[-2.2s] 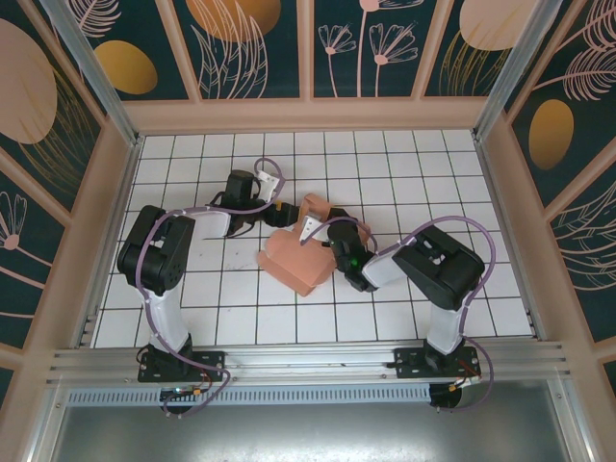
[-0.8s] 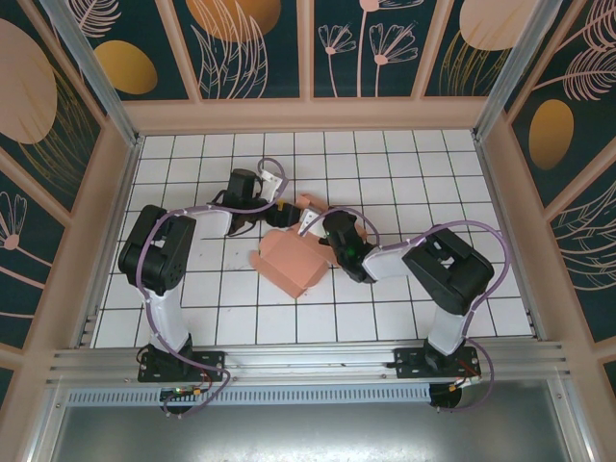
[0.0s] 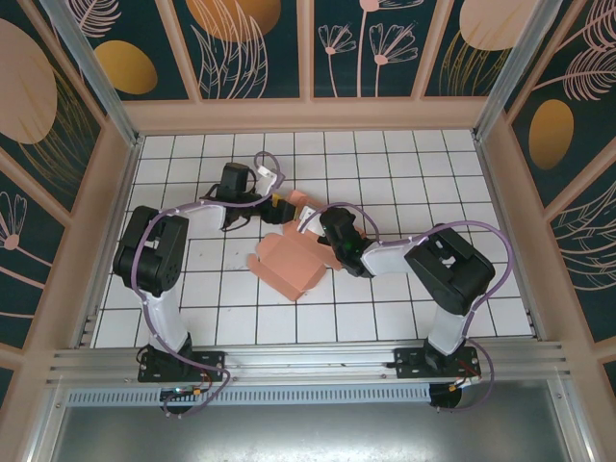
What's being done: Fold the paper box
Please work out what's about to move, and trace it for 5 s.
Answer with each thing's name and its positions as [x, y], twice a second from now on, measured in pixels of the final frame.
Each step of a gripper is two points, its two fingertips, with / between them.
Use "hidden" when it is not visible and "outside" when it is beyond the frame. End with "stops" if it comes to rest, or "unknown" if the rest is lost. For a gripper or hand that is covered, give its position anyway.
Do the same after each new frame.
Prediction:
pink paper box: [306, 245] [306, 243] [309, 233] [310, 232] [311, 232] [310, 233] [309, 232] [308, 232] [305, 232] [303, 232] [300, 231]
robot's left gripper: [285, 202]/[297, 210] [259, 193]/[277, 198] [256, 186]/[273, 186] [271, 191]/[285, 192] [273, 195]/[287, 197] [277, 202]/[290, 206] [283, 201]/[295, 205] [286, 202]/[299, 209] [290, 202]/[299, 207] stops
robot's right gripper: [329, 211]/[329, 211] [330, 207]/[330, 207] [328, 202]/[328, 202] [326, 201]/[326, 201] [326, 203]/[326, 202] [325, 203]/[325, 202] [326, 202]/[326, 202] [325, 201]/[325, 201] [323, 200]/[323, 200] [320, 201]/[320, 201] [307, 212]/[314, 197]

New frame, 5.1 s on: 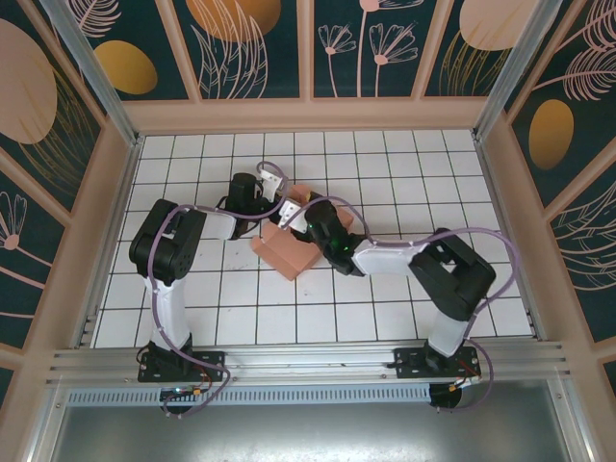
pink paper box: [299, 231] [298, 236] [312, 246] [312, 248] [311, 244] [311, 245] [313, 245] [319, 239] [330, 223] [332, 200] [332, 199]
robot's left gripper: [293, 202]/[296, 203] [284, 207]/[288, 208] [296, 214]/[300, 216] [296, 217]/[301, 219] [303, 214]/[305, 215] [307, 214]/[313, 217] [312, 213]/[313, 213] [313, 214]/[314, 214] [309, 195]/[310, 195] [315, 177]/[315, 177] [315, 177]/[315, 177]
robot's right gripper: [299, 216]/[309, 197] [310, 189]/[328, 178] [315, 182]/[330, 183] [307, 198]/[317, 200] [305, 199]/[314, 201] [305, 202]/[314, 204] [308, 202]/[315, 204] [320, 199]/[333, 201] [391, 184]/[402, 189] [375, 205]/[381, 209] [360, 199]/[365, 202]

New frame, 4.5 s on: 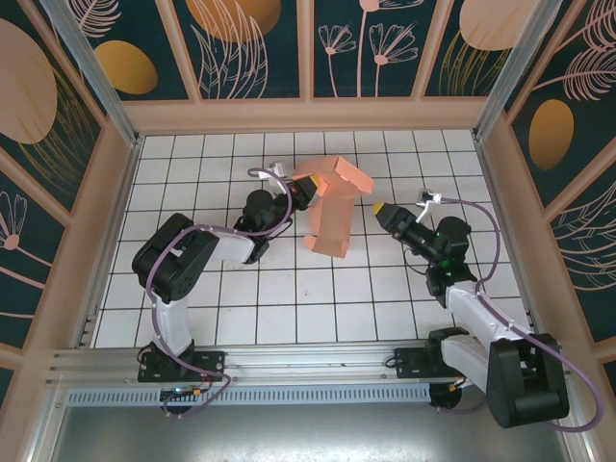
pink paper box: [332, 200] [332, 199] [331, 199] [330, 201] [329, 202] [330, 204] [328, 204] [327, 205] [324, 208] [319, 208] [316, 206]
robot's left gripper: [315, 177]/[315, 177] [315, 177]/[315, 177] [315, 177]/[315, 177] [311, 179]/[312, 179] [311, 182]/[311, 182] [310, 184]/[310, 184] [308, 184]/[309, 183] [307, 183]/[308, 183] [304, 185]/[305, 185] [292, 186]/[293, 186] [289, 185]/[289, 184]
robot's right gripper: [375, 204]/[381, 209] [360, 199]/[365, 202] [354, 192]/[358, 195] [355, 192]/[358, 195] [359, 187]/[361, 189] [358, 193]/[362, 196] [349, 191]/[353, 194] [349, 193]/[353, 196] [354, 189]/[365, 195] [341, 163]/[357, 165] [314, 173]/[332, 174]

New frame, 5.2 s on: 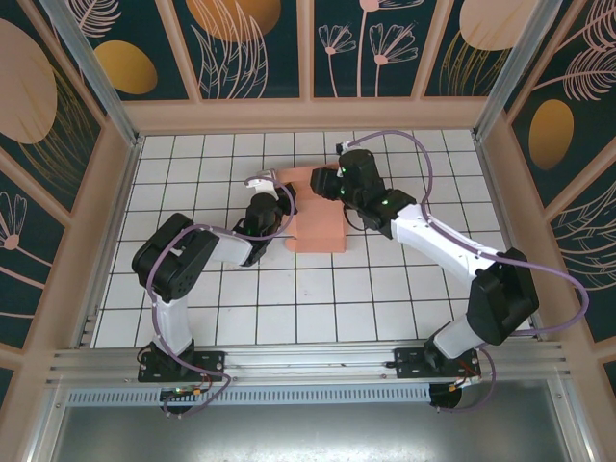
robot's right gripper: [317, 175]/[332, 176] [326, 174]/[326, 174] [321, 170]/[328, 172] [369, 159]/[384, 163] [360, 178]/[370, 176] [340, 192]/[348, 188] [335, 190]/[345, 185] [336, 186]/[342, 183] [340, 179]/[341, 178] [336, 181]/[344, 177] [345, 177]/[345, 177]

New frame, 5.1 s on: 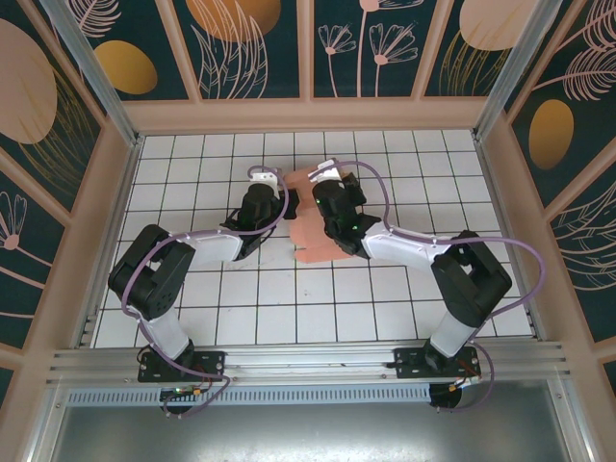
pink paper box: [321, 212] [322, 213] [322, 213] [321, 212] [313, 214] [280, 262] [274, 268] [277, 262] [278, 259] [280, 256] [293, 243]
robot's left gripper: [294, 192]/[295, 192] [296, 191]/[297, 191] [297, 189]/[298, 189] [296, 188]/[296, 188] [291, 182]/[291, 182] [269, 226]/[270, 227] [266, 242]/[272, 246] [273, 217]/[294, 229] [210, 197]/[246, 197] [186, 203]/[224, 197] [183, 198]/[221, 192]
robot's right gripper: [342, 178]/[348, 175] [344, 177]/[349, 175] [327, 185]/[350, 175] [333, 173]/[362, 165] [350, 173]/[377, 169] [353, 184]/[378, 179] [361, 194]/[386, 190] [355, 198]/[378, 193] [313, 222]/[335, 213] [293, 231]/[314, 220] [345, 225]/[368, 222]

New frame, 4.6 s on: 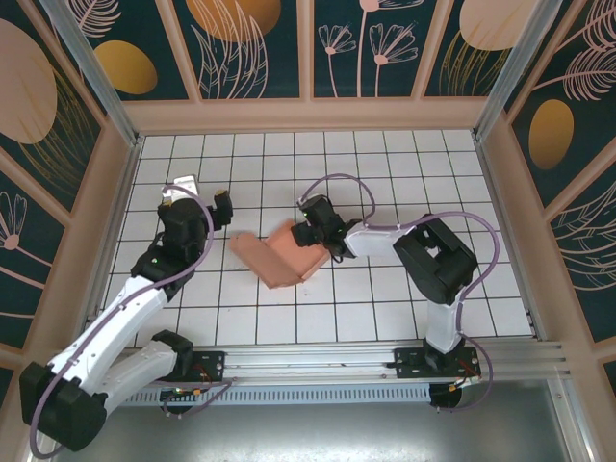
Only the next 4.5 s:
pink paper box: [280, 255] [297, 240] [310, 227] [310, 225] [311, 212] [308, 196] [307, 196] [325, 202] stops
robot's left gripper: [180, 200]/[218, 193] [185, 198]/[224, 192] [193, 198]/[230, 195] [193, 204]/[230, 201] [191, 205]/[229, 202] [193, 205]/[230, 202] [193, 206]/[231, 204] [199, 205]/[235, 203] [206, 204]/[242, 204] [265, 175]/[291, 183]
robot's right gripper: [300, 229]/[321, 220] [350, 225]/[373, 221] [339, 217]/[350, 201] [332, 217]/[333, 214] [344, 212]/[345, 211] [335, 215]/[335, 215] [333, 213]/[333, 212] [346, 227]/[358, 225] [342, 203]/[366, 203] [352, 196]/[374, 194]

